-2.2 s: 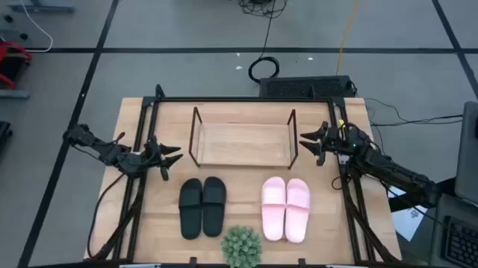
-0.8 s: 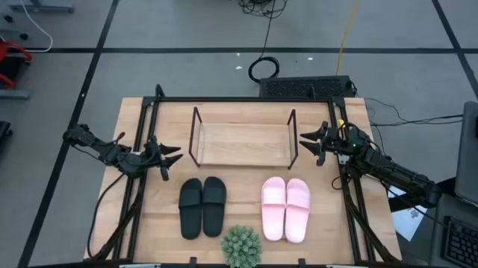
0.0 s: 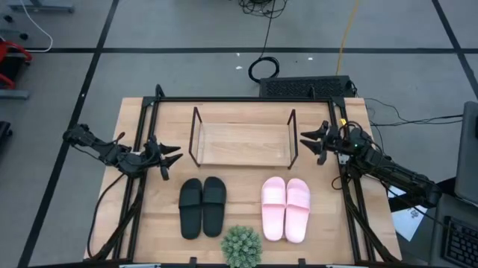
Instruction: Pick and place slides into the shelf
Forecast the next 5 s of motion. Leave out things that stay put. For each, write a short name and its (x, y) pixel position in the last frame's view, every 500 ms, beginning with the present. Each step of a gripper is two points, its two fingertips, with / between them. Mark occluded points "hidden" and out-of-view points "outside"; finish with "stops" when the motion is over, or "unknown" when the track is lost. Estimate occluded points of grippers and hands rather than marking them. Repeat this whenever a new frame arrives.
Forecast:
robot's left gripper: (181, 149)/(183, 155) (182, 151)/(184, 157) (172, 150)/(170, 157) (175, 164)/(173, 172) (180, 198)/(180, 208) (188, 208)/(190, 216) (177, 202)/(181, 208) (176, 227)/(180, 233) (172, 216)/(178, 220) (169, 216)/(175, 220) (176, 216)/(182, 221)
robot's right gripper: (298, 142)/(299, 136) (312, 140)/(311, 133) (328, 153)/(324, 144) (337, 157)/(332, 148) (329, 175)/(322, 167) (317, 189)/(310, 180) (310, 188)/(306, 178) stops

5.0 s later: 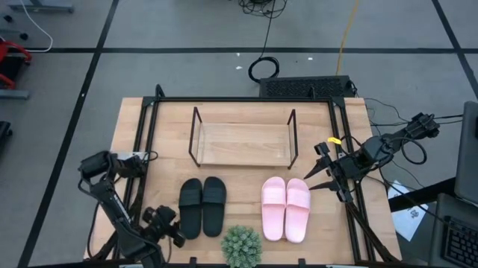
robot's left gripper: (176, 216)/(182, 221) (187, 207)/(191, 213) (186, 209)/(190, 216) (187, 208)/(189, 215) (185, 208)/(188, 214) (186, 207)/(189, 213) (188, 205)/(191, 212) (185, 205)/(188, 212) (192, 201)/(195, 207) (187, 204)/(189, 210) (187, 204)/(189, 210)
robot's right gripper: (309, 189)/(304, 180) (309, 189)/(304, 180) (309, 189)/(304, 180) (309, 189)/(304, 180) (308, 190)/(304, 180) (308, 190)/(304, 180) (308, 190)/(304, 180) (303, 183)/(300, 173) (306, 180)/(302, 170) stops

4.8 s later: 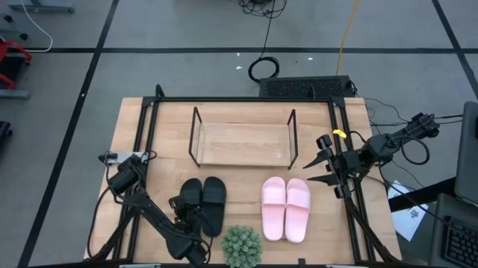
robot's left gripper: (187, 204)/(189, 211) (187, 204)/(190, 210) (187, 204)/(189, 210) (188, 205)/(189, 207) (189, 205)/(190, 207) (187, 206)/(187, 208) (182, 209)/(183, 212) (186, 212)/(190, 220) (190, 212)/(193, 222) (191, 211)/(192, 217) (193, 208)/(194, 215)

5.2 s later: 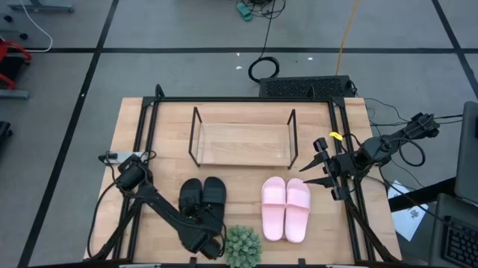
robot's left gripper: (191, 209)/(193, 215) (184, 212)/(187, 219) (188, 214)/(192, 220) (183, 218)/(188, 224) (193, 216)/(197, 223) (197, 193)/(200, 200) (174, 198)/(176, 205) (175, 192)/(178, 198) (177, 188)/(180, 195) (173, 182)/(177, 188) (179, 199)/(183, 205)
robot's right gripper: (303, 182)/(300, 172) (303, 182)/(300, 172) (304, 181)/(300, 171) (304, 181)/(301, 171) (304, 181)/(301, 171) (304, 180)/(301, 170) (300, 171)/(298, 161) (298, 172)/(297, 162) stops

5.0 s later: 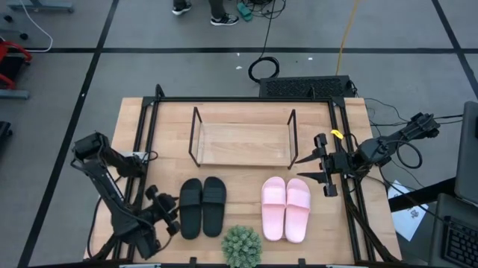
black slide sandal: (190, 208) (190, 208) (190, 208) (190, 208) (190, 208) (190, 207) (190, 206) (190, 205) (189, 204) (193, 206) (202, 202)
robot's left gripper: (179, 199)/(183, 205) (183, 208)/(186, 214) (184, 208)/(186, 215) (182, 203)/(185, 209) (185, 201)/(187, 207) (186, 194)/(189, 199) (186, 194)/(188, 200) (185, 192)/(187, 197) (186, 193)/(186, 193) (184, 194)/(184, 194) (199, 192)/(199, 192)

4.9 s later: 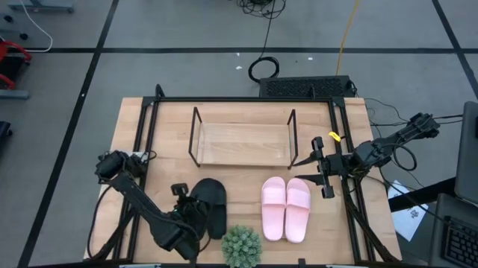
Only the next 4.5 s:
black slide sandal: (199, 208) (214, 172) (219, 146) (213, 143) stops
robot's left gripper: (197, 196)/(197, 196) (210, 152)/(210, 152) (217, 130)/(217, 130) (210, 131)/(210, 131) (209, 128)/(209, 128) (209, 129)/(209, 129) (209, 129)/(209, 129) (209, 129)/(209, 132) stops

